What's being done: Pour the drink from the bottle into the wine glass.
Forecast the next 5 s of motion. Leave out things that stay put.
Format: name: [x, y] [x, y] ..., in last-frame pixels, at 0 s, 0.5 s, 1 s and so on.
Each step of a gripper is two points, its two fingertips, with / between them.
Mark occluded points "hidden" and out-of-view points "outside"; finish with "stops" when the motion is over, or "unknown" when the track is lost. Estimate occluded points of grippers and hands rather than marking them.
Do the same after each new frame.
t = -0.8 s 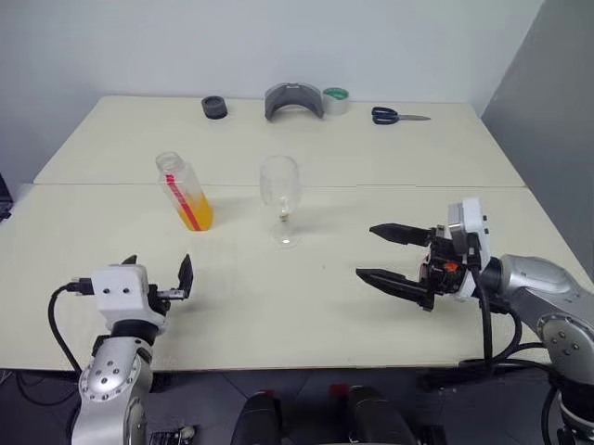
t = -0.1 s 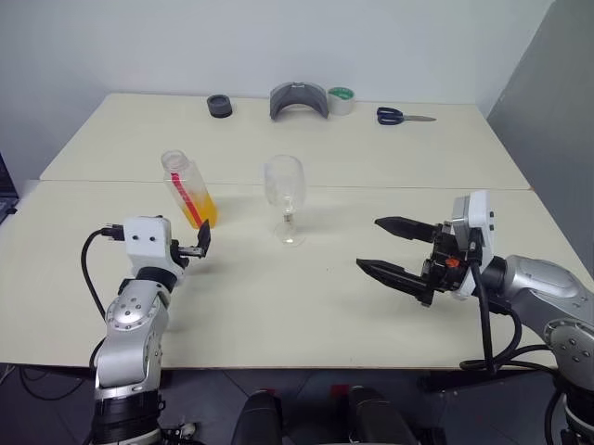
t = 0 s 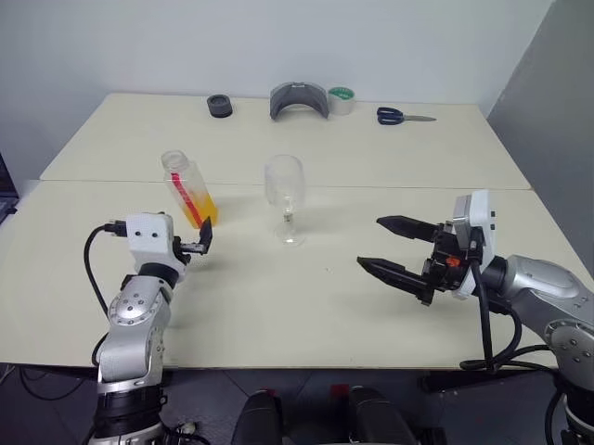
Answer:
clear bottle of orange drink with red stripe: [190, 191] [190, 191] [190, 191] [208, 170] [225, 149] [239, 133] [240, 134] [244, 135] [241, 130] [239, 123] [236, 117]
left gripper: [162, 212]/[209, 216] [168, 199]/[213, 201] [172, 187]/[213, 188] [191, 162]/[230, 168] [210, 136]/[248, 147] [228, 115]/[262, 132] [247, 112]/[261, 139] [265, 113]/[256, 145] [263, 107]/[254, 141] [262, 102]/[252, 137] [260, 97]/[249, 133]
right gripper: [376, 221]/[356, 259] [384, 222]/[362, 260] [381, 215]/[362, 258] [384, 201]/[360, 241] [387, 187]/[358, 223] [387, 175]/[354, 208] [376, 171]/[343, 201] [373, 169]/[339, 200] [369, 169]/[336, 200] [365, 169]/[332, 200] [361, 169]/[328, 200]

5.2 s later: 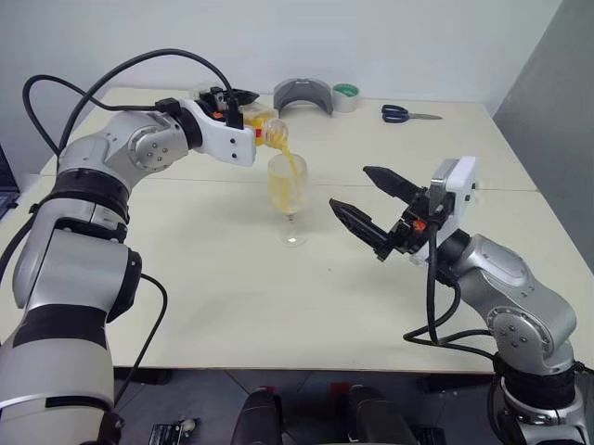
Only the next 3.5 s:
clear bottle of orange drink with red stripe: [236, 115] [232, 111] [229, 108] [226, 108] [236, 102] [170, 28] [158, 168] [190, 191]
left gripper: [260, 95]/[249, 132] [258, 93]/[246, 129] [254, 88]/[241, 126] [252, 91]/[239, 128] [260, 80]/[250, 118] [156, 19]/[199, 30] [139, 159]/[177, 157] [171, 181]/[207, 180]
right gripper: [363, 169]/[329, 200] [379, 172]/[343, 206] [379, 172]/[344, 204] [380, 170]/[344, 202] [379, 172]/[346, 202] [370, 172]/[343, 210] [381, 217]/[360, 259] [384, 212]/[361, 252]

